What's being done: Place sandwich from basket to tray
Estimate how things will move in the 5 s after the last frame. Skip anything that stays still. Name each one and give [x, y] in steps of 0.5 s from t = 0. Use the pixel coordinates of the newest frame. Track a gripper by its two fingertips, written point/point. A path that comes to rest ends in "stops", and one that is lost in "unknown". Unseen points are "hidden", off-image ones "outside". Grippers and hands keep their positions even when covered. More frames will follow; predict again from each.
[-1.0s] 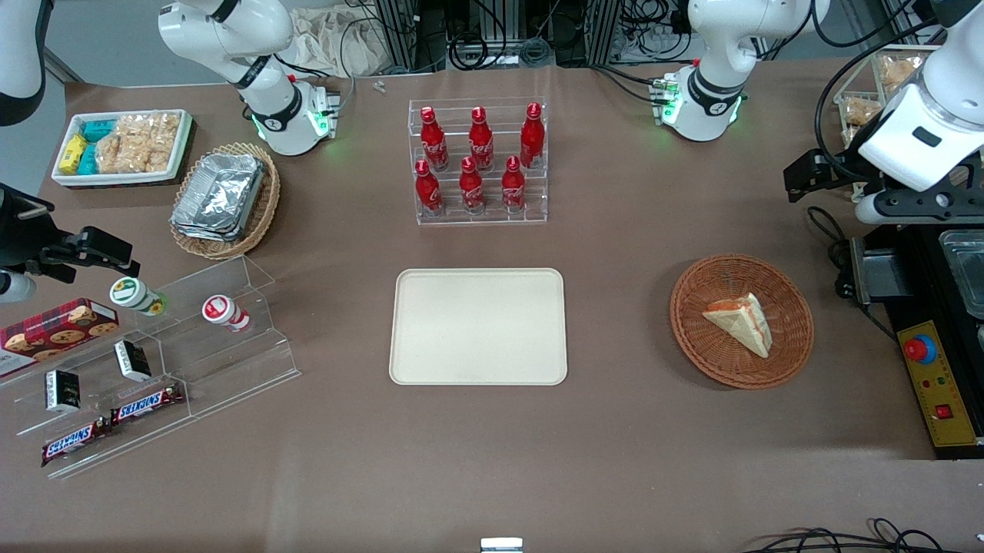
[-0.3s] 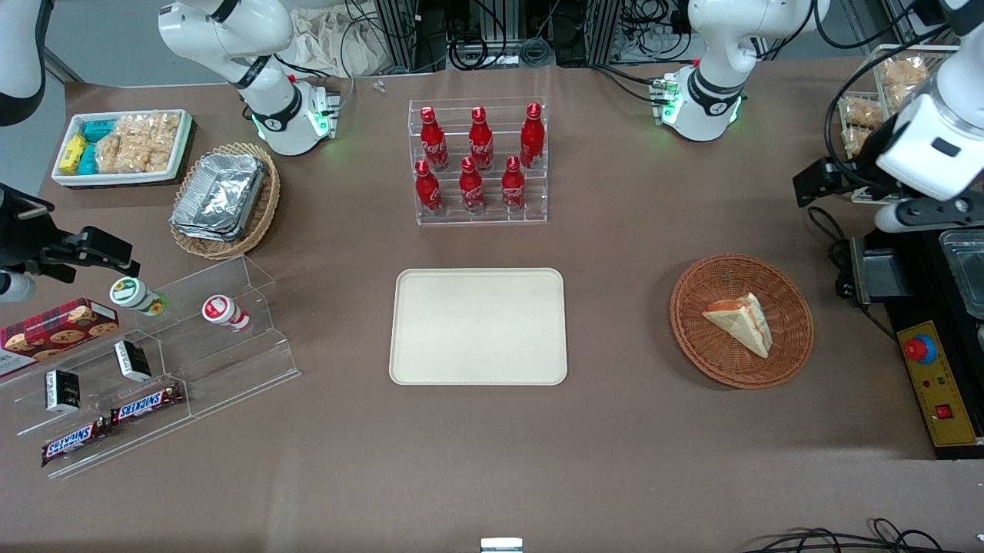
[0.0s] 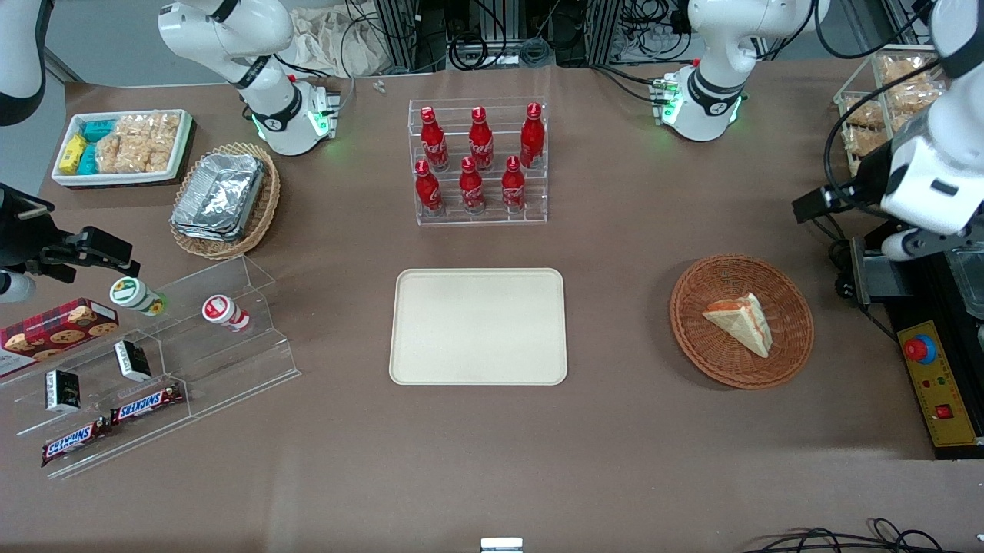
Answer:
triangular sandwich: [743, 321] [743, 321] [743, 321] [745, 323] [748, 325] [750, 327] [721, 310] [688, 291] [633, 288] [561, 298] [543, 313]
gripper: [801, 227]/[860, 210] [768, 295]/[808, 266] [748, 315]/[777, 286] [741, 323]/[765, 292] [735, 326]/[754, 300] [747, 324]/[752, 316] [770, 286]/[776, 281] [710, 269]/[718, 266] [618, 257]/[627, 256] [549, 273]/[558, 272] [540, 298]/[547, 298]

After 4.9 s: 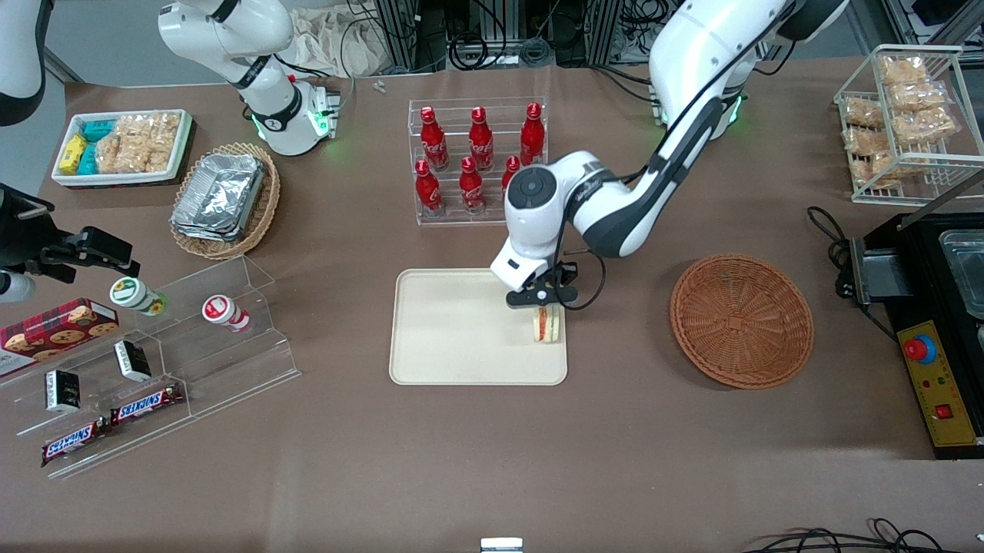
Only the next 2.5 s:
gripper: [540, 296]/[547, 295] [535, 303]/[552, 302] [528, 306]/[570, 300] [570, 295]/[619, 286] [674, 270]/[731, 266] [786, 228]/[849, 222]

